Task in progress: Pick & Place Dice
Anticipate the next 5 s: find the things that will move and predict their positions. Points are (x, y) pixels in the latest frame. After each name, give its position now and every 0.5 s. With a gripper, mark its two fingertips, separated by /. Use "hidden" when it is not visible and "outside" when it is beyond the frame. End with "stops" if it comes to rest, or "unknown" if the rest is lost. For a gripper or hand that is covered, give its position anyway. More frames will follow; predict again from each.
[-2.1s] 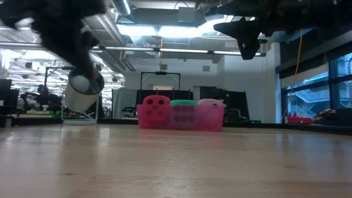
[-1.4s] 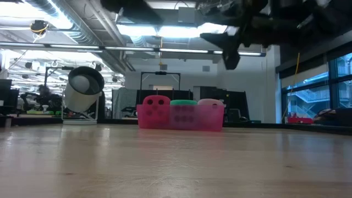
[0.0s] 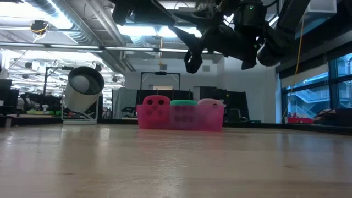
small orange die: hidden hidden hidden hidden hidden hidden (174, 16) (173, 29) (174, 48) (192, 75) hidden
robot's left gripper: (173, 26)/(173, 27) (174, 26)/(174, 27) (175, 26)/(175, 27) (176, 30)/(176, 31) (176, 30)/(176, 31) (177, 28)/(177, 30) (172, 18)/(173, 20) (150, 13)/(150, 13) (142, 32)/(143, 30) (139, 49)/(142, 46) (136, 57)/(140, 54)
robot's right gripper: (174, 14)/(169, 27) (173, 17)/(171, 22) (175, 15)/(172, 21) (173, 12)/(169, 20) (172, 14)/(170, 19) (172, 13)/(170, 18) (173, 11)/(171, 16) (172, 23)/(170, 28) (169, 43)/(169, 47) (190, 75)/(191, 76) (206, 91)/(207, 91)

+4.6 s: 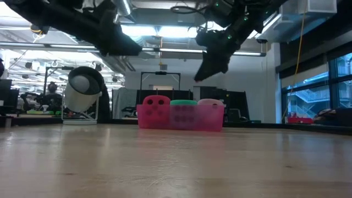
robot's left gripper: (138, 53)/(141, 50) (136, 59)/(140, 55) (135, 61)/(139, 57) (135, 61)/(139, 57) (135, 61)/(139, 57) (135, 60)/(139, 57) (132, 39)/(132, 38) (110, 23)/(110, 23) (96, 29)/(96, 29) (96, 35)/(96, 35) (95, 40)/(95, 40)
robot's right gripper: (194, 79)/(195, 80) (206, 96)/(207, 96) (205, 113)/(206, 113) (206, 118)/(207, 117) (205, 119)/(207, 117) (205, 107)/(207, 105) (210, 65)/(210, 65) (232, 35)/(232, 35) (253, 24)/(253, 24) (272, 19)/(272, 19) (283, 23)/(283, 23)

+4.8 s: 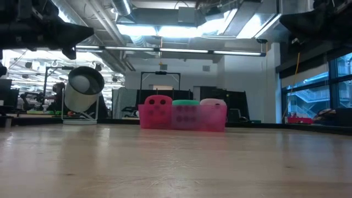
robot's left gripper: (95, 37)/(95, 37) (95, 41)/(95, 41) (96, 42)/(96, 42) (96, 48)/(96, 48) (96, 40)/(96, 40) (97, 46)/(97, 45) stops
robot's right gripper: (280, 18)/(280, 18) (279, 37)/(279, 37) (274, 45)/(274, 45) (273, 52)/(273, 52) stops

